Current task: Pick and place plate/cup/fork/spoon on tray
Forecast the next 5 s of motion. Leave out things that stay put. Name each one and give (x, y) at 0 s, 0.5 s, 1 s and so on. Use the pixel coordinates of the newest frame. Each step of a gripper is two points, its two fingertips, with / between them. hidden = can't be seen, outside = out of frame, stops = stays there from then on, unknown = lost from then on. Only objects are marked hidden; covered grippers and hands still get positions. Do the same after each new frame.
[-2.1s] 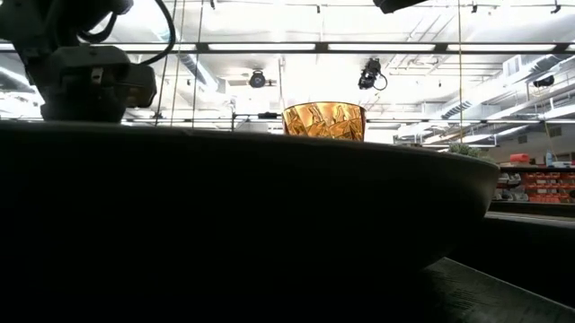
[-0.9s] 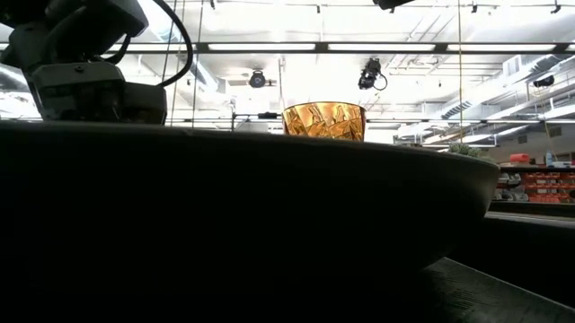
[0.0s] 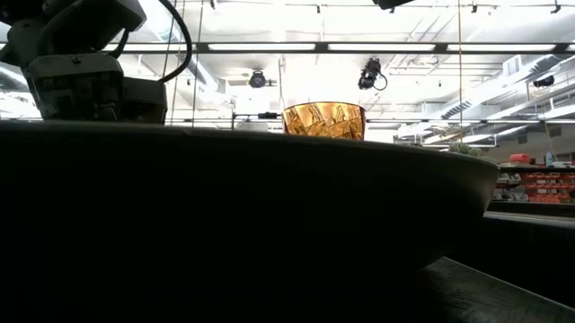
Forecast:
left gripper: (97, 215)/(104, 215) (63, 212)/(70, 212) (11, 212)/(18, 212) outside outside outside outside outside (4, 175)/(22, 172) (8, 175)/(25, 172) (24, 154)/(39, 152)
right gripper: outside outside outside outside outside outside (520, 173)/(572, 172) (514, 190)/(568, 190) (515, 208)/(570, 209) (533, 230)/(562, 228) (541, 226)/(555, 225)

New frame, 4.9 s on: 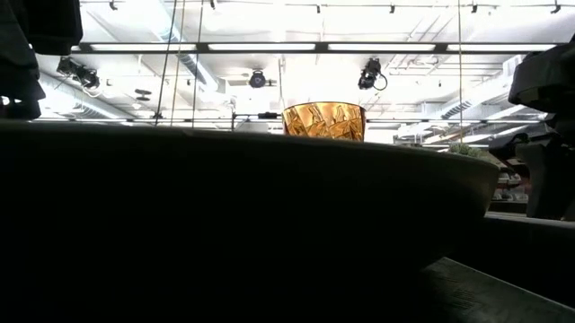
metal spoon with wooden handle: hidden hidden (526, 150) (470, 55) (441, 17) (418, 11) (421, 10) (424, 9) (410, 13) (372, 23) (216, 47)
left gripper: (9, 175)/(27, 172) (83, 70)/(86, 72) (140, 10)/(135, 14) (165, 14)/(162, 19) outside outside outside outside outside outside outside
right gripper: (539, 231)/(553, 230) (547, 206)/(560, 208) (533, 150)/(544, 153) (497, 68)/(506, 70) outside outside outside outside outside outside outside

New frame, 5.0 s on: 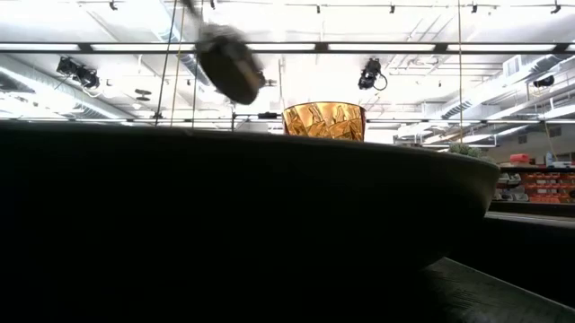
metal spoon with wooden handle: (216, 47) (115, 71) (23, 56) hidden hidden hidden hidden hidden hidden hidden hidden
left gripper: outside (61, 30)/(70, 22) (11, 52)/(22, 43) outside outside outside outside outside outside outside outside

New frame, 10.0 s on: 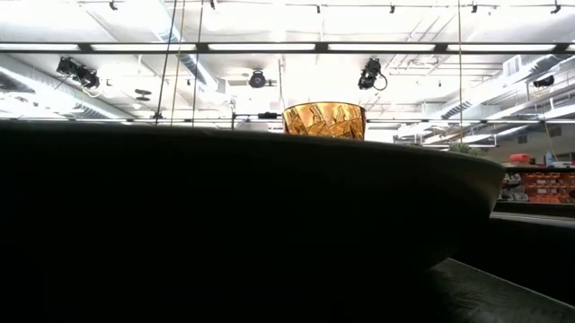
left gripper: outside outside outside (154, 45)/(153, 51) (153, 49)/(152, 55) (151, 57)/(151, 63) (150, 65)/(150, 70) (143, 54)/(143, 59) (128, 45)/(127, 51) (122, 41)/(121, 48) (122, 41)/(121, 48)
right gripper: outside outside outside (432, 65)/(435, 48) (430, 69)/(433, 55) (427, 76)/(429, 67) (424, 83)/(425, 79) (441, 73)/(442, 68) stops

